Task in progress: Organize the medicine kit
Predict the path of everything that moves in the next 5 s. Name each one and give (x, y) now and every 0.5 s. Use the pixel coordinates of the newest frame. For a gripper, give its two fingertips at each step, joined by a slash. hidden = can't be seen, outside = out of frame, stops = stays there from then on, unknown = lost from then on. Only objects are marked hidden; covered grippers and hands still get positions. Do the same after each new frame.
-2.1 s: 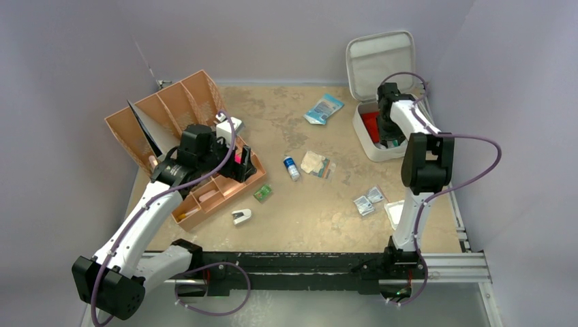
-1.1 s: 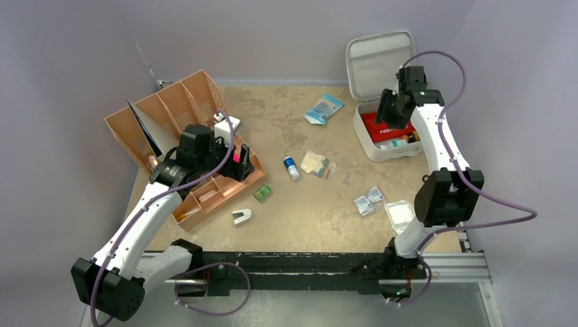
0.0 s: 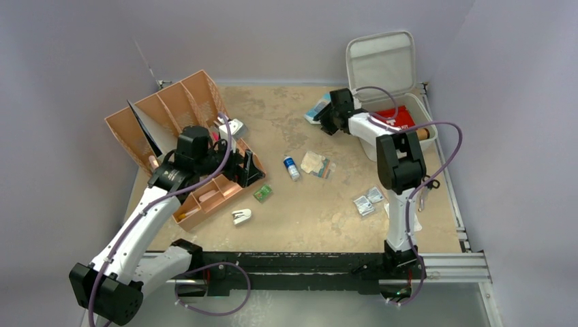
blue cotton swab packet: (323, 108) (321, 106) (318, 105) (321, 110) (309, 120) (299, 131) (300, 144) (301, 143) (300, 143) (304, 153) (298, 160)
robot's left gripper: (248, 160)/(264, 174) (248, 160)/(265, 174) (241, 158)/(261, 171) (240, 151)/(263, 161) (258, 141)/(275, 151) (272, 141)/(282, 158) (283, 135)/(288, 160) (293, 138)/(296, 152) (295, 145)/(295, 146) (294, 155)/(294, 156) (284, 160)/(284, 161)
robot's right gripper: (316, 120)/(322, 128) (317, 117)/(323, 125) (320, 121)/(320, 121) (324, 111)/(324, 111) (318, 131)/(318, 131) (310, 134)/(310, 134) (310, 139)/(310, 139) (311, 139)/(311, 139) (311, 139)/(313, 141) (315, 142)/(321, 142) (312, 155)/(316, 146)

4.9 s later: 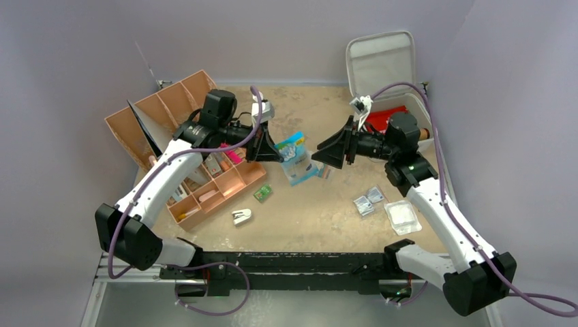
blue cotton swab packet: (297, 159) (301, 166) (303, 167) (305, 164) (322, 146) (358, 119) (380, 112) (396, 110) stops
robot's left gripper: (284, 158)/(284, 158) (285, 164)/(285, 165) (288, 163)/(288, 164) (279, 144)/(284, 164) (260, 141)/(277, 160) (257, 151)/(275, 167) (247, 145)/(269, 159) (248, 148)/(270, 162) stops
robot's right gripper: (312, 154)/(317, 146) (307, 155)/(309, 147) (303, 158)/(303, 158) (307, 148)/(307, 148) (325, 133)/(325, 133) (367, 102)/(367, 102) (400, 102)/(400, 102) (412, 101)/(412, 101) (408, 108)/(408, 108) stops

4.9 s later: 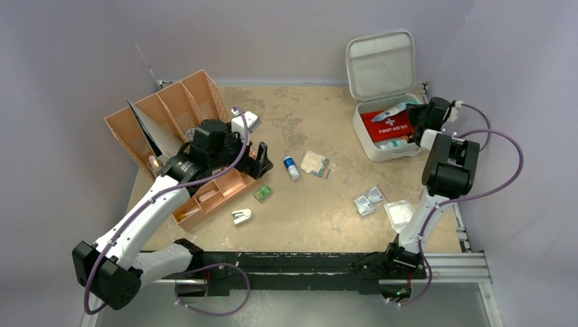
robot's right gripper: (409, 106)/(409, 106) (410, 112)/(410, 114) (419, 109)/(421, 120) (414, 114)/(418, 127) (404, 121)/(406, 132) (405, 120)/(406, 125) (405, 116)/(407, 124) (405, 107)/(408, 120) (389, 119)/(393, 132) (389, 119)/(391, 127) (391, 111)/(396, 123)

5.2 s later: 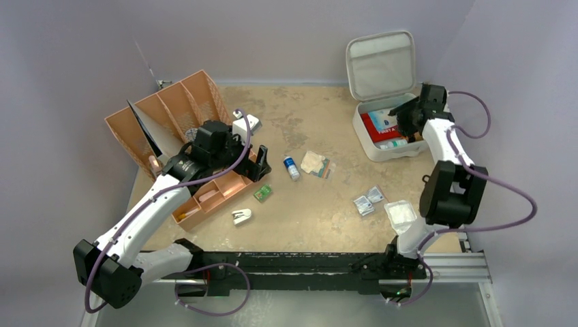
white gauze packet: (402, 217) (402, 217) (402, 217) (402, 215) (403, 214) (404, 203) (408, 175) (412, 147) hidden hidden hidden
robot's right gripper: (391, 116)/(397, 128) (400, 160)/(408, 174) (394, 195)/(402, 207) (397, 201)/(405, 211) (398, 204)/(399, 206) (406, 196)/(406, 196) (414, 172)/(414, 172) (417, 138)/(417, 138) (413, 113)/(413, 113) (403, 126)/(403, 126) (402, 132)/(402, 132)

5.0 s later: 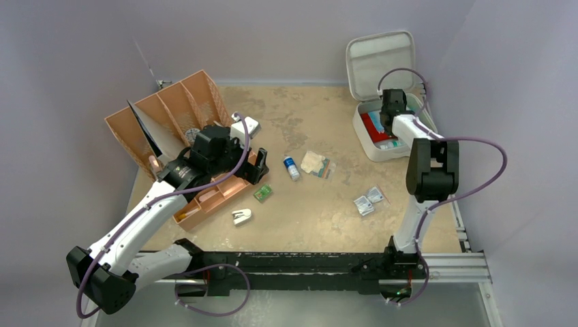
robot's right gripper: (402, 132)/(402, 132) (403, 133)/(403, 133) (402, 128)/(403, 128) (399, 127)/(406, 126) (384, 123)/(392, 124) (341, 147)/(351, 147) (311, 146)/(321, 143) (304, 154)/(311, 150) (308, 156)/(312, 154) (315, 152)/(315, 152) (309, 157)/(317, 152)

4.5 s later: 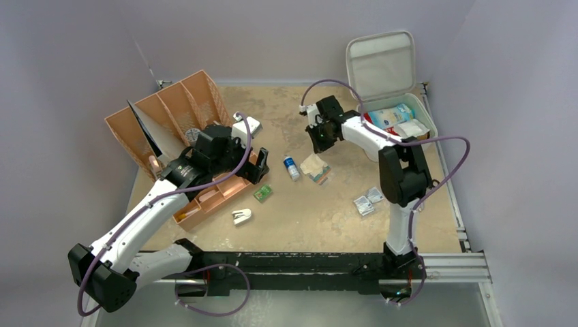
clear bag of bandages: (315, 168) (316, 169) (316, 170) (317, 172) (319, 173) (321, 169) (324, 162) (355, 135) (371, 117) (384, 127) (385, 135)
robot's right gripper: (315, 152)/(315, 152) (309, 158)/(317, 153) (317, 156)/(317, 156) (320, 153)/(324, 151) (312, 163)/(321, 157) (317, 166)/(318, 165) (321, 160)/(321, 160) (356, 124)/(356, 124) (377, 106)/(377, 106) (396, 123)/(396, 123) (398, 131)/(399, 132)

